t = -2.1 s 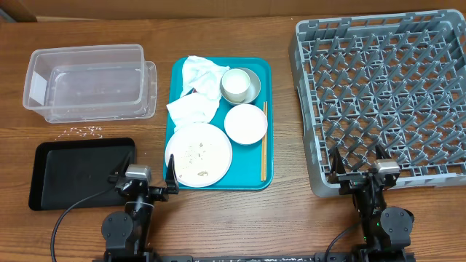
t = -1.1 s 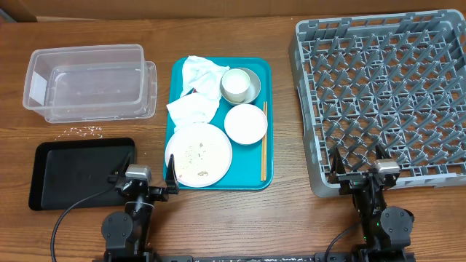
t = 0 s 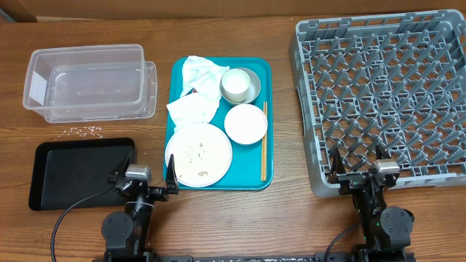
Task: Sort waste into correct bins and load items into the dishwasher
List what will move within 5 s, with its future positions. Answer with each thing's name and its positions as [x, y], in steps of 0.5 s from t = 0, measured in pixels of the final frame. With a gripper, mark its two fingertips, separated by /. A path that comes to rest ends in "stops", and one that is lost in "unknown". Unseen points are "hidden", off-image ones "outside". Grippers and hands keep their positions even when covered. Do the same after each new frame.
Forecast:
robot's left gripper: [132, 152]/[171, 155] [132, 152]/[171, 155] [132, 152]/[171, 155] [132, 152]/[171, 155] [132, 152]/[171, 155] [132, 152]/[171, 155] [132, 152]/[171, 155] [150, 148]/[185, 158] [172, 150]/[199, 178] [155, 130]/[194, 155] [154, 74]/[190, 88]

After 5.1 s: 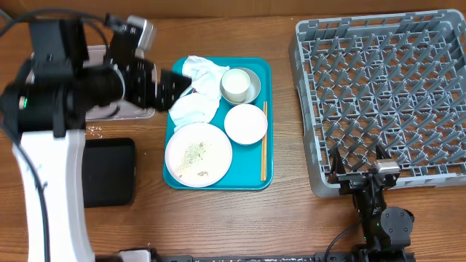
crumpled white napkin: [203, 77] [203, 77] [203, 77] [203, 77] [203, 77] [203, 78] [203, 79] [203, 79] [204, 76] [198, 62] [154, 41]
robot's left gripper: [155, 62]/[190, 75] [174, 46]/[211, 61] [185, 60]/[210, 70] [188, 78]/[210, 85] [191, 75]/[208, 80] [191, 73]/[208, 78] [189, 79]/[205, 83] [197, 81]/[197, 81] [200, 79]/[200, 79] [198, 65]/[198, 65] [116, 36]/[116, 36]

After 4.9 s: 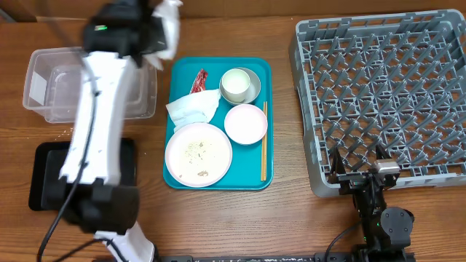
crumpled white napkin: [165, 33] [109, 71] [101, 84] [103, 89] stops
robot's left gripper: [138, 36]/[138, 36] [94, 60]/[95, 59] [79, 87]/[105, 64] [117, 61]/[145, 49] [183, 70]/[199, 71] [189, 100]/[203, 101] [196, 109]/[196, 109] [194, 104]/[194, 104] [179, 88]/[200, 88] [185, 108]/[200, 108] [191, 108]/[196, 108]

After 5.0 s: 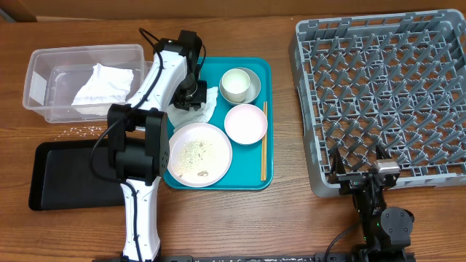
folded white napkin: [192, 108] [192, 97] [192, 85] [163, 55] [104, 72] [104, 84] stops
red foil wrapper: hidden hidden [193, 97] [193, 97] [193, 97] [193, 97] [193, 97] [193, 97] [193, 97] [194, 98] [186, 83]
robot's left gripper: [190, 108]/[196, 108] [193, 109]/[193, 109] [193, 87]/[193, 87] [150, 49]/[150, 49] [101, 58]/[101, 58] [99, 63]/[101, 59] [130, 55]/[133, 51] [184, 57]/[195, 55] [186, 84]/[196, 83] [192, 93]/[192, 93] [186, 70]/[187, 70]

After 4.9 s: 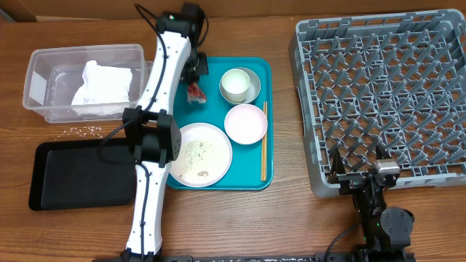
red foil wrapper: [195, 87] [125, 52] [105, 93] stops
robot's left gripper: [190, 79]/[190, 79] [107, 49]/[107, 48] [69, 78]/[76, 59] [79, 77]/[92, 59] [113, 46]/[140, 29] [188, 68]/[226, 64] [162, 109]/[207, 107] [177, 139]/[212, 137] [200, 144]/[230, 148] [208, 146]/[234, 155] [212, 152]/[236, 162]

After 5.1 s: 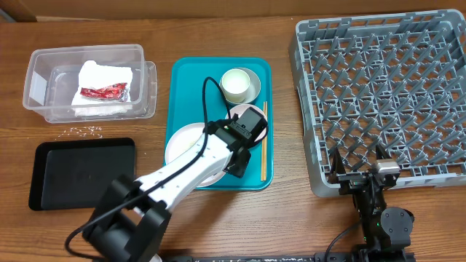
large white plate with crumbs: [199, 154] [199, 154] [199, 154] [199, 154] [200, 154] [200, 155] [195, 155] [185, 151] [168, 142] [132, 146] [95, 159]
robot's left gripper: [212, 155]/[234, 165] [211, 164]/[232, 173] [216, 166]/[227, 171] [225, 171]/[233, 175] [228, 169]/[232, 170] [229, 169]/[229, 169] [225, 168]/[225, 168] [218, 163]/[218, 163] [210, 145]/[210, 145] [160, 139]/[160, 139] [124, 137]/[125, 137]

